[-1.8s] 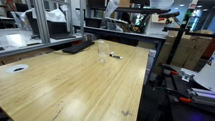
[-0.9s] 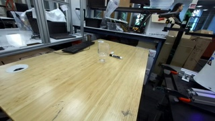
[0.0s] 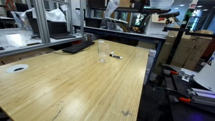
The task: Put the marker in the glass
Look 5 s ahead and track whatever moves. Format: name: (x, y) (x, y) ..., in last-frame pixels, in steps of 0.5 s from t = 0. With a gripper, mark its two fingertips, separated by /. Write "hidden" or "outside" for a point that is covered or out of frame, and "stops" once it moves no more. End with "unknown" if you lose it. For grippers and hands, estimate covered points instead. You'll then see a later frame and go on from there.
gripper: (139, 12)/(136, 8) (135, 19)/(134, 18) (135, 21)/(133, 20) (128, 32)/(126, 32) (124, 43)/(121, 45) (123, 48)/(120, 50) (124, 48)/(120, 50) (123, 47)/(120, 49) (120, 47)/(118, 49) (120, 47)/(117, 49) (114, 52)/(110, 55)

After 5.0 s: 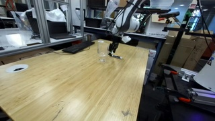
black and white marker: (116, 56) (116, 56) (115, 56) (115, 56) (110, 50) (108, 42) (109, 43) (111, 43) (113, 39) (116, 35) (117, 34)
gripper: (114, 52)/(110, 55) (114, 54)/(109, 56) (113, 55)/(110, 56) (113, 55)/(112, 56) (108, 50)/(107, 50) (106, 36)/(104, 36) (103, 45)/(102, 45) (108, 43)/(107, 43) (113, 39)/(112, 40) (113, 34)/(113, 34) (113, 34)/(113, 35)

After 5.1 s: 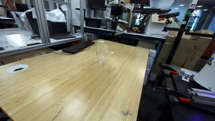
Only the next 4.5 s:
black and white marker: (117, 34) (117, 30) (113, 32) (109, 35) (109, 37) (108, 39) (104, 49) stops
gripper: (113, 35)/(113, 35) (113, 33)/(113, 33) (107, 37)/(107, 37) (106, 39)/(106, 39) (106, 43)/(106, 43) (105, 44)/(105, 44) (105, 44)/(104, 44) (94, 29)/(92, 31) (99, 25)/(95, 27) (105, 27)/(99, 28)

